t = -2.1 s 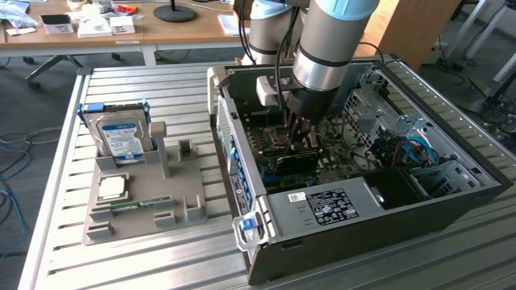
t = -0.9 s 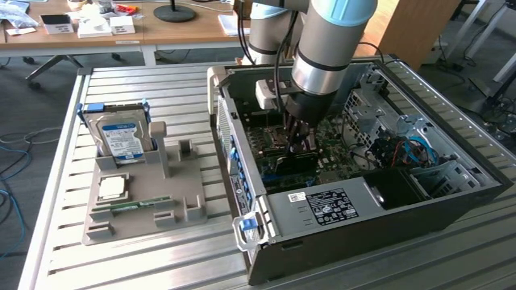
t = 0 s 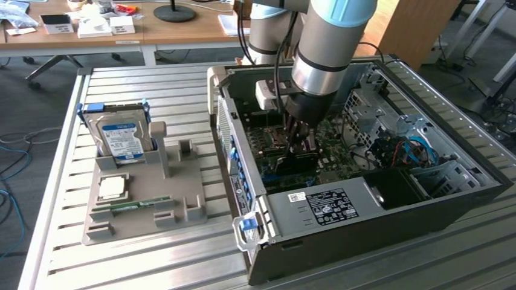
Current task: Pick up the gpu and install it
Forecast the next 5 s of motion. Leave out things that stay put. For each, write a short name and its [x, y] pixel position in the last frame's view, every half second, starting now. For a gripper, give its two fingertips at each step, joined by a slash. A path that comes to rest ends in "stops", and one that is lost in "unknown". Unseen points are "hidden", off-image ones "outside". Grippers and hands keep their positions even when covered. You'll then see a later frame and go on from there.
gripper: [291, 155]/[291, 155] [291, 155]/[291, 155] [291, 155]/[291, 155] [290, 156]/[291, 156] [290, 156]/[290, 156] [290, 156]/[290, 156] [290, 156]/[290, 156] [290, 156]/[290, 156] [290, 155]/[290, 155] [291, 150]/[291, 151] [293, 144]/[293, 145]

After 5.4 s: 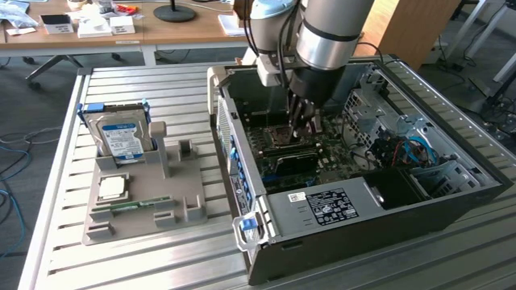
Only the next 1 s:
gripper: [294, 139]/[294, 140] [296, 134]/[296, 134] [297, 129]/[297, 130]

